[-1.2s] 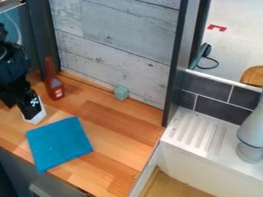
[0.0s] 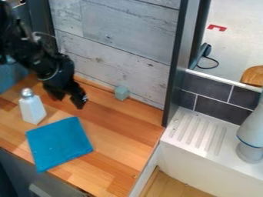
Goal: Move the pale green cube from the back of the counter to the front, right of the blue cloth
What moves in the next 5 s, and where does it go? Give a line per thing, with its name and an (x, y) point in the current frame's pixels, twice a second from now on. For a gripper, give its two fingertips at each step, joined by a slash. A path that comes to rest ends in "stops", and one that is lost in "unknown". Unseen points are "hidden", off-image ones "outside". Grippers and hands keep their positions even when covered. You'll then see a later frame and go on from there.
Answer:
pale green cube: (122, 93) (122, 93) (122, 93) (122, 93) (122, 93) (121, 93) (120, 92) (118, 91) hidden (116, 131) (125, 150)
black robot gripper: (60, 100)/(80, 109) (78, 98)/(97, 106) (89, 96)/(108, 103) (99, 94)/(118, 100) (104, 96)/(122, 102) (110, 98)/(124, 103) (111, 98)/(123, 103) (109, 101)/(120, 105) (97, 116)/(108, 121) (105, 140)/(115, 146) (122, 165)/(131, 165)

